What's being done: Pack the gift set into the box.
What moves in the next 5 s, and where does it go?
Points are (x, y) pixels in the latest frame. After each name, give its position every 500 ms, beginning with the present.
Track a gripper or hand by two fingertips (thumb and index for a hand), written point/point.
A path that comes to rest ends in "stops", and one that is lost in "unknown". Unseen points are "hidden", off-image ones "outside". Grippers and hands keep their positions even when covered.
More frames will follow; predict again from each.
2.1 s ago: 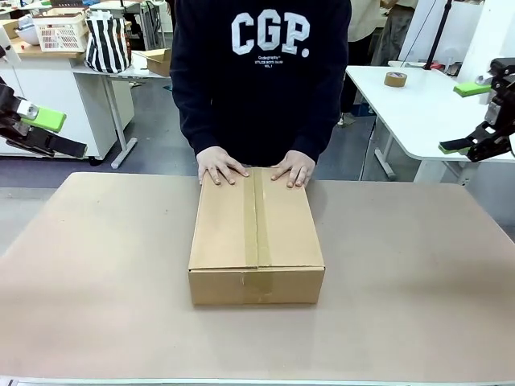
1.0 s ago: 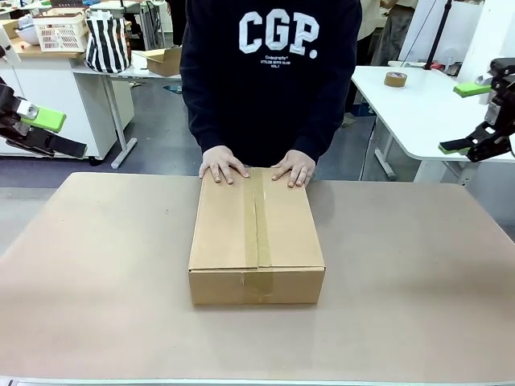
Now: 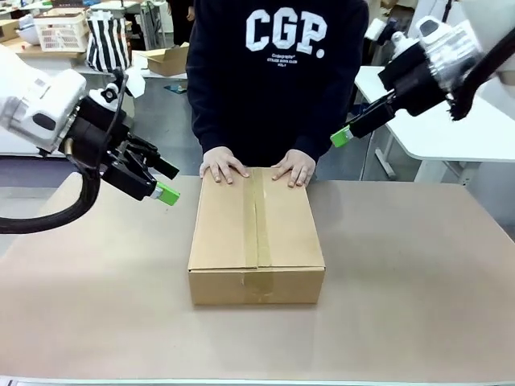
robot's left gripper: (176, 200)/(178, 174) (187, 195)/(187, 166) (212, 225)/(211, 190) (213, 224)/(213, 190) (227, 235)/(228, 203) (226, 244)/(227, 212) stops
robot's right gripper: (345, 133)/(332, 142) (286, 129)/(281, 151) (259, 166)/(260, 196) (265, 178)/(267, 204) (276, 211)/(278, 231) (278, 209)/(280, 231) (281, 212)/(286, 235) stops

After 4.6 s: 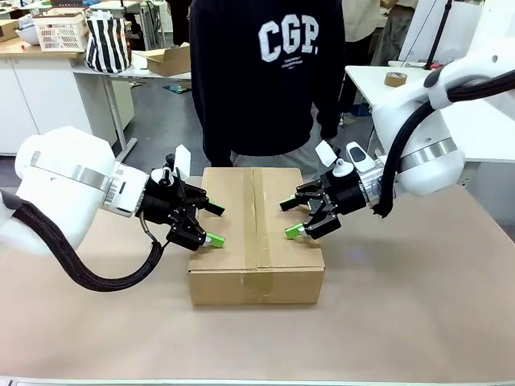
brown packing tape roll: (395, 79) (395, 79) (395, 79) (385, 78) (307, 70) (291, 70) (290, 96) (279, 114) (266, 124) (252, 134) (259, 160)
hand on the left: outside outside (293, 163)/(288, 170) (276, 139)/(273, 145) (291, 42)/(294, 54) (286, 51)/(290, 76) (285, 65)/(285, 82) (276, 75)/(277, 89) (272, 100)/(275, 107) (263, 149)/(269, 161) (265, 258)/(270, 267)
hand on the right: outside outside (392, 83)/(403, 78) (376, 78)/(395, 74) (312, 44)/(310, 58) (298, 51)/(280, 68) (296, 75)/(283, 92) (275, 88)/(280, 100) (268, 96)/(270, 111) (252, 111)/(260, 126) (255, 147)/(269, 161)

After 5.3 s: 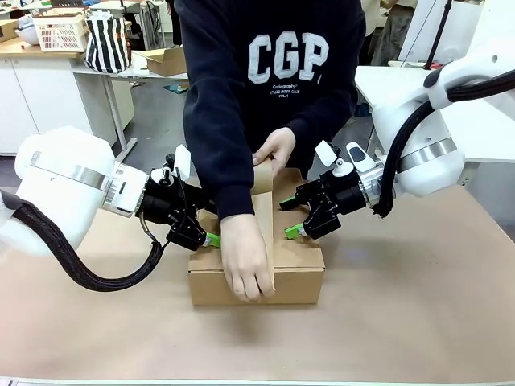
brown packing tape roll: (260, 175) (258, 178) (257, 174) (255, 170) (255, 165) (254, 157) (253, 151) (253, 147) (253, 149) (253, 152) (253, 160)
hand on the left: (266, 286)/(270, 295) (269, 293)/(266, 300) (276, 278)/(270, 294) (284, 264)/(273, 288) (283, 255)/(273, 281) (280, 244)/(271, 268) (278, 232)/(269, 255) (276, 223)/(267, 246) (274, 214)/(266, 235) (271, 204)/(264, 225) (267, 191)/(263, 209)
hand on the right: (254, 162)/(269, 175) (253, 166)/(268, 177) (252, 164)/(267, 175) (251, 163)/(267, 173) (252, 158)/(266, 168) (252, 150)/(265, 161) (249, 141)/(264, 154) (246, 135)/(262, 149) (247, 143)/(261, 154) (247, 151)/(261, 160) (250, 157)/(262, 165)

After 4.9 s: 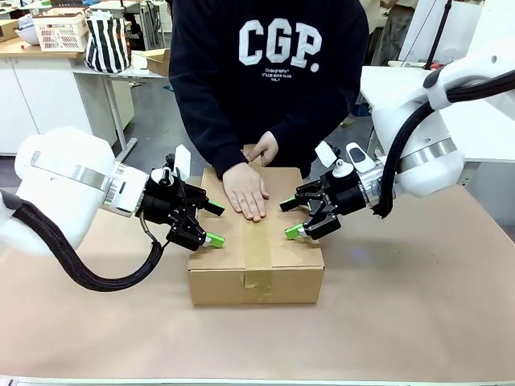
brown packing tape roll: (253, 159) (253, 164) hidden hidden hidden (322, 170) (319, 172) hidden hidden hidden hidden
hand on the left: (268, 197)/(263, 216) (265, 166)/(262, 185) outside outside outside outside outside outside outside outside outside
hand on the right: (249, 158)/(262, 165) (253, 157)/(261, 166) outside outside outside outside outside outside outside (319, 179)/(326, 186) (318, 179)/(325, 186)
robot's left gripper: (223, 243)/(224, 212) (223, 243)/(224, 212) (223, 243)/(224, 212) (223, 243)/(224, 212) (223, 243)/(224, 212) (223, 243)/(224, 212) (223, 243)/(224, 212) (225, 238)/(229, 211) (189, 160)/(210, 165) (128, 126)/(152, 161) (91, 131)/(122, 171)
robot's right gripper: (281, 211)/(285, 234) (280, 210)/(285, 234) (280, 210)/(285, 234) (280, 210)/(285, 233) (280, 210)/(285, 233) (280, 210)/(285, 233) (280, 210)/(285, 233) (278, 211)/(285, 230) (308, 184)/(323, 162) (357, 193)/(370, 158) (400, 184)/(422, 150)

